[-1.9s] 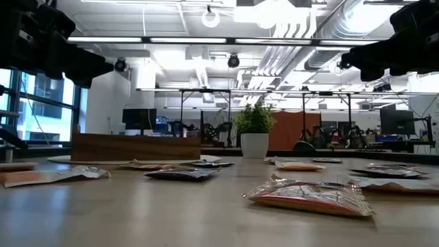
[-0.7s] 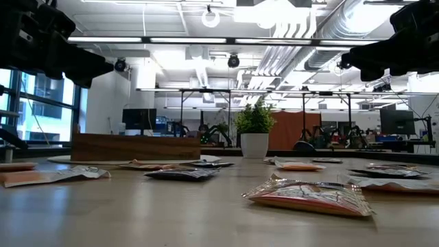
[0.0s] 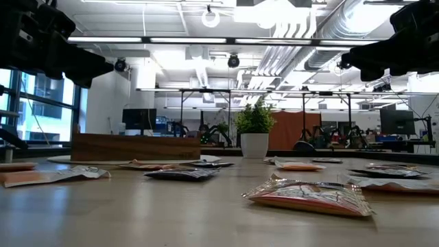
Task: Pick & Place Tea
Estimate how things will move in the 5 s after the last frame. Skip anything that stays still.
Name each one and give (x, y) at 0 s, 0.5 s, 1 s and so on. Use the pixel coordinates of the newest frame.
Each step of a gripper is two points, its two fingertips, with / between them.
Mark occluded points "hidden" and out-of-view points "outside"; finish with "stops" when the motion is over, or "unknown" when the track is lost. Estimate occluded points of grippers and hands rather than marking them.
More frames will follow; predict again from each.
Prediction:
orange tea packet: (279, 161) (279, 161) (279, 161) (279, 161) (279, 161) (279, 161) (279, 161) (281, 161) (255, 126) (228, 90) (187, 84)
robot's left gripper: (111, 71)/(102, 65) (111, 71)/(102, 65) (110, 71)/(101, 64) (90, 60)/(75, 46) (97, 65)/(86, 51) (102, 62)/(92, 48) (107, 65)/(99, 52) (107, 67)/(99, 54) (101, 72)/(93, 57) (109, 75)/(103, 61) (118, 50)/(115, 38)
robot's right gripper: (350, 53)/(342, 58) (350, 53)/(342, 57) (350, 53)/(342, 58) (349, 44)/(342, 51) (349, 17)/(343, 26) (329, 55)/(325, 64) (292, 106)/(290, 111) (272, 168)/(271, 165) (273, 175)/(273, 175) (227, 86)/(227, 86) (178, 77)/(178, 77)

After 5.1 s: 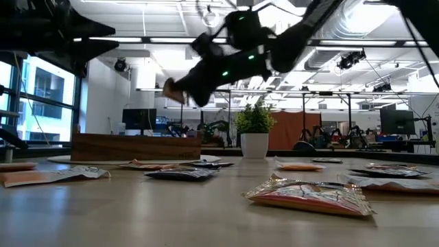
orange tea packet: (174, 91) (173, 123) (173, 136) (174, 140) stops
black tea packet: (327, 161) (327, 161) (327, 161) (327, 161) (327, 161) (327, 161) (327, 161) (326, 160) (322, 158) (291, 147) (201, 102)
robot's left gripper: (118, 43)/(115, 32) (118, 47)/(115, 36) (118, 46)/(116, 36) (118, 46)/(115, 35) (118, 49)/(115, 38) (118, 49)/(116, 39) (117, 59)/(114, 48) stops
robot's right gripper: (170, 86)/(170, 86) (169, 116)/(169, 116) (167, 120)/(168, 115) (182, 100)/(182, 93) (264, 64)/(262, 64) (298, 100)/(288, 99) (330, 139)/(315, 141) (327, 156)/(311, 158) (331, 170)/(319, 170) (297, 157)/(297, 157) (170, 72)/(170, 72)

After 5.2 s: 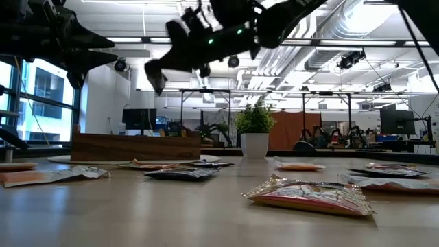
black tea packet: (155, 77) (144, 106) (127, 122) (115, 134) (115, 134) (118, 134) (123, 134) (125, 134) (128, 134) (129, 134) (130, 128)
wooden tea box: (136, 148) (136, 148) (136, 148) (136, 148) (136, 148) (137, 148) (140, 148) (142, 148) (146, 148) stops
robot's left gripper: (116, 57)/(113, 45) (117, 57)/(114, 45) (117, 57)/(114, 46) (115, 65)/(113, 52) (109, 103)/(113, 93) (99, 103)/(107, 98) (98, 118)/(107, 115) (102, 124)/(111, 121) (118, 135)/(125, 132) (121, 133)/(126, 132) (128, 127)/(128, 127)
robot's right gripper: (154, 65)/(154, 65) (144, 100)/(144, 100) (140, 97)/(146, 102) (129, 92)/(138, 99) (136, 113)/(142, 116) (136, 117)/(140, 119) (138, 117)/(138, 117) (138, 125)/(139, 125) (145, 133)/(145, 133) stops

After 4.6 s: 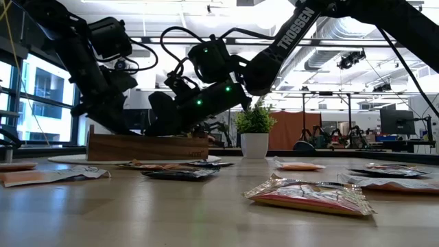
black tea packet: (129, 134) (130, 127) (118, 129) (114, 130) (115, 130) (115, 130) (115, 130) (115, 130) (115, 130) (115, 130) (114, 134)
black tea packet: (182, 174) (182, 174) (182, 174) (182, 174) (182, 174) (175, 173) (171, 172) (175, 148) (153, 119) (115, 108) (115, 121)
robot's left gripper: (121, 133)/(125, 132) (130, 119)/(130, 119) (117, 107)/(117, 107) (119, 106)/(120, 105) (128, 101)/(130, 100) (139, 87)/(138, 83) (132, 87)/(132, 82) (133, 87)/(132, 82) (131, 74)/(131, 68) (132, 32)/(134, 28) (127, 37)/(129, 33)
robot's right gripper: (146, 135)/(146, 135) (145, 130)/(145, 130) (157, 98)/(157, 98) (178, 109)/(179, 108) (212, 138)/(208, 136) (197, 174)/(194, 172) (205, 190)/(204, 189) (197, 134)/(197, 133) (148, 76)/(148, 76) (124, 95)/(124, 95) (129, 113)/(129, 113)

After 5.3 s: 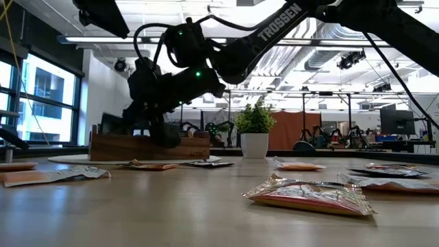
black tea packet: (115, 128) (112, 139) stops
black tea packet: (208, 165) (208, 165) (208, 165) (208, 165) (208, 165) (207, 164) (208, 163) (221, 164) (227, 167) (231, 168) (227, 166)
robot's left gripper: (127, 37)/(129, 33) (125, 36)/(125, 30) (119, 21)/(117, 14) (111, 12)/(109, 5) (115, 42)/(116, 36) stops
robot's right gripper: (122, 116)/(122, 113) (126, 121)/(126, 111) (170, 74)/(167, 67) (231, 102)/(225, 103) (215, 133)/(212, 132) (194, 125)/(189, 121) (201, 171)/(197, 164) (226, 184)/(225, 184) (218, 169)/(215, 168) (225, 180)/(214, 174) (231, 189)/(230, 188)

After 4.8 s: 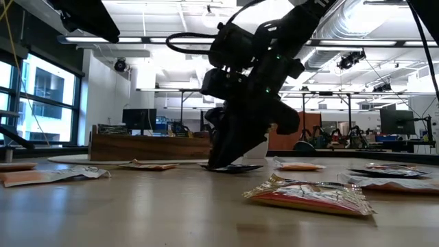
black tea packet: (231, 168) (207, 155) (129, 105) (114, 122) (112, 138) stops
black tea packet: (388, 173) (388, 173) (388, 173) (388, 173) (388, 173) (388, 173) (388, 173) (388, 173) (386, 172) (382, 172) (359, 174)
robot's left gripper: (118, 41)/(118, 35) (118, 41)/(119, 35) (121, 39)/(122, 34) (122, 38)/(124, 33) (122, 38)/(123, 33) (122, 39)/(123, 34) (122, 38)/(124, 33) stops
robot's right gripper: (236, 192)/(229, 189) (190, 152)/(190, 152) (128, 68)/(128, 68) (114, 115)/(114, 114) (109, 117)/(110, 112) (148, 104)/(147, 97) (267, 43)/(263, 41) (341, 101)/(323, 101) (393, 160)/(354, 159) (394, 197)/(362, 191) (310, 141)/(309, 141)

